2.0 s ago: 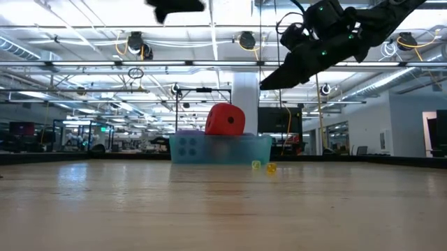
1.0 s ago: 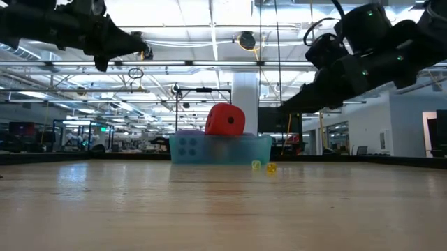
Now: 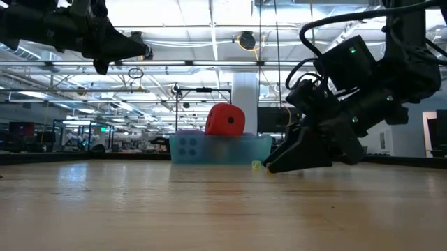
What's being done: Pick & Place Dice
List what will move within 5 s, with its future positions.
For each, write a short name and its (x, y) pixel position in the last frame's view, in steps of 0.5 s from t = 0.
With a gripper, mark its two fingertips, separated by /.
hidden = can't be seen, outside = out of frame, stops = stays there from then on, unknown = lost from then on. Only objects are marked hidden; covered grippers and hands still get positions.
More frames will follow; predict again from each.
robot's left gripper: (146, 51)/(146, 49) (146, 51)/(146, 49) (146, 50)/(146, 49) (147, 49)/(147, 48) (147, 47)/(147, 46) (147, 46)/(147, 44) (166, 55)/(166, 54) (210, 55)/(210, 55) (240, 76)/(240, 76) (257, 91)/(257, 91) (249, 97)/(249, 97)
robot's right gripper: (263, 178)/(260, 173) (262, 177)/(261, 175) (258, 166)/(257, 165) (261, 85)/(262, 85) (254, 126)/(255, 127) (250, 123)/(255, 118) (249, 116)/(255, 111) (249, 116)/(253, 108) (246, 107)/(251, 99) (246, 102)/(252, 94) (249, 101)/(255, 92)

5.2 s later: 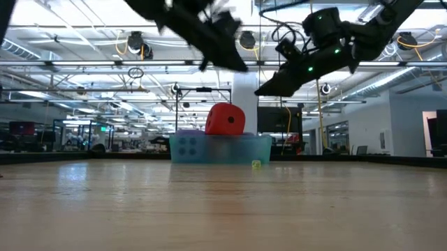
robot's left gripper: (248, 72)/(248, 72) (183, 6)/(183, 6) (158, 36)/(158, 36) (157, 34)/(157, 34) (157, 35)/(157, 35) (157, 35)/(157, 34) (157, 35)/(157, 34) (157, 34)/(157, 33) (157, 35)/(157, 34) (174, 48)/(174, 48) (227, 64)/(227, 64)
robot's right gripper: (255, 95)/(261, 90) (272, 88)/(267, 95) (267, 132)/(267, 132) (250, 159)/(253, 158) (251, 170)/(254, 167) (251, 170)/(253, 168) (251, 168)/(252, 167) (250, 174)/(251, 172) (250, 170)/(250, 169) (255, 100)/(256, 100) (262, 99)/(263, 98)

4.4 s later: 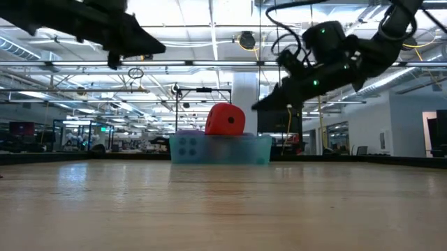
robot's left gripper: (166, 47)/(166, 47) (219, 57)/(219, 57) (253, 87)/(253, 87) (265, 86)/(265, 86) (255, 87)/(255, 87) (190, 2)/(190, 2) (141, 9)/(141, 9) (136, 34)/(136, 34) (135, 72)/(135, 72) (129, 71)/(129, 71) (123, 74)/(123, 74)
robot's right gripper: (251, 114)/(252, 113) (263, 98)/(264, 98) (258, 104)/(261, 102) (256, 99)/(259, 96) (255, 90)/(259, 89) (303, 45)/(303, 46) (348, 22)/(348, 22) (346, 75)/(346, 75) (337, 103)/(337, 103) (340, 98)/(340, 98) (348, 77)/(348, 77)

